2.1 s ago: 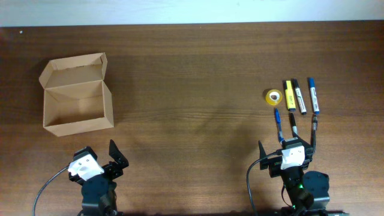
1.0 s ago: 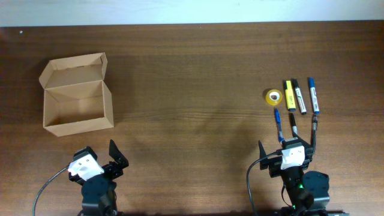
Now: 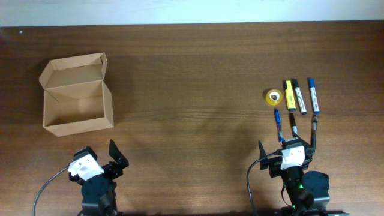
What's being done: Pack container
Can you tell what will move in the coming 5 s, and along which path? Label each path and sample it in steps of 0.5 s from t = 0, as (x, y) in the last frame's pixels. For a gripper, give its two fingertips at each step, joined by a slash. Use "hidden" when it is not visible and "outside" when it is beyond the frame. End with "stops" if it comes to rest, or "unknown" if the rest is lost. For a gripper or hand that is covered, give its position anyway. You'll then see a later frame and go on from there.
open cardboard box: (77, 95) (77, 95) (77, 95) (77, 95) (77, 95) (77, 95) (77, 95) (80, 95) (104, 81) (145, 64) (173, 72)
robot's left gripper: (83, 156)/(111, 141) (81, 150)/(110, 135) (92, 135)/(122, 125) (82, 91)/(120, 84) (94, 98)/(128, 93) (87, 99)/(114, 93) (100, 105)/(119, 102) (111, 103)/(111, 103) (131, 80)/(131, 80) (195, 82)/(195, 82) (228, 99)/(228, 99)

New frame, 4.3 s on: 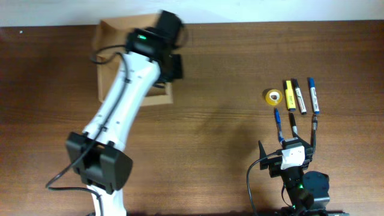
open cardboard box: (133, 60) (162, 69) (191, 78) (203, 82) stops
robot's left gripper: (172, 77)/(172, 77) (223, 96)/(223, 96) (233, 94)/(233, 94) (229, 96)/(238, 97) (230, 79)/(247, 81) (167, 40)/(189, 38) (74, 51)/(104, 40) (54, 57)/(87, 43) stops
robot's right gripper: (261, 141)/(292, 133) (261, 141)/(292, 133) (261, 141)/(292, 133) (261, 141)/(292, 133) (261, 141)/(292, 133) (261, 141)/(292, 133) (261, 141)/(292, 133) (267, 131)/(299, 127) (272, 79)/(306, 74) (281, 80)/(308, 88) (279, 84)/(298, 90)

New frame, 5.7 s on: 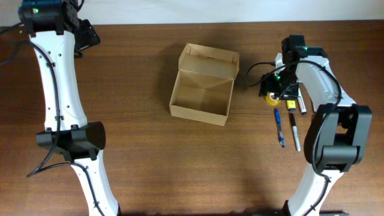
yellow tape roll: (274, 97) (274, 97) (274, 97) (272, 98) (269, 98) (273, 100) (276, 94) (268, 75) (233, 81) (209, 84) (203, 90)
robot's right gripper: (260, 94)/(278, 97) (259, 93)/(276, 96) (258, 91)/(276, 94) (256, 96)/(270, 98) (263, 98)/(268, 98) (268, 100)/(268, 100) (272, 94)/(272, 94) (266, 66)/(266, 66) (230, 76)/(230, 76) (202, 82)/(202, 82) (198, 92)/(198, 92)

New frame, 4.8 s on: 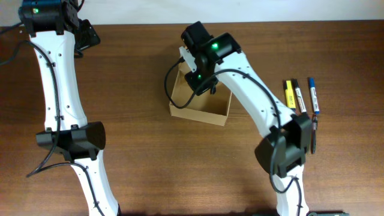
yellow tape roll: (204, 85) (202, 97) (196, 104) stops
robot's right gripper: (199, 86)/(199, 86) (195, 100)/(200, 96) (195, 103)/(206, 96) (256, 52)/(274, 49) (295, 76)/(313, 79) (282, 93)/(299, 95) (279, 94)/(296, 96) (279, 97)/(294, 98) (286, 97)/(290, 97) stops

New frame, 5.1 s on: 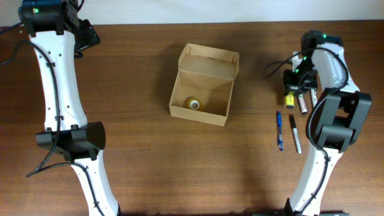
yellow highlighter: (290, 92) (265, 56) (202, 65) (199, 88) (200, 101) (203, 98) (206, 97) (210, 96) stops
robot's right gripper: (288, 94)/(290, 94) (260, 57)/(262, 56) (201, 66)/(202, 65) (199, 89)/(199, 87) (200, 101)/(201, 100) (202, 100)/(208, 90) (202, 95)/(211, 82) (279, 43)/(302, 34) (302, 80)/(321, 81) (293, 94)/(307, 93) (290, 98)/(302, 97)

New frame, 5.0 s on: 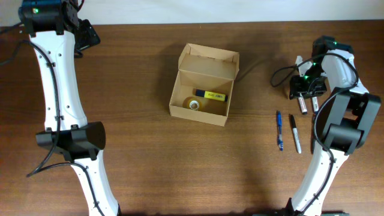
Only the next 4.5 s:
white marker with black cap: (299, 97) (296, 97) (299, 97) (299, 98) (288, 87) (238, 43) (207, 73) (206, 99) (207, 104) (207, 103)
robot's right gripper: (290, 98)/(302, 97) (293, 97)/(300, 96) (296, 98)/(302, 98) (298, 100)/(298, 100) (286, 87)/(287, 87) (234, 45)/(234, 45) (208, 75)/(208, 75) (207, 99)/(207, 99) (203, 107)/(207, 100) (213, 75)/(221, 66)

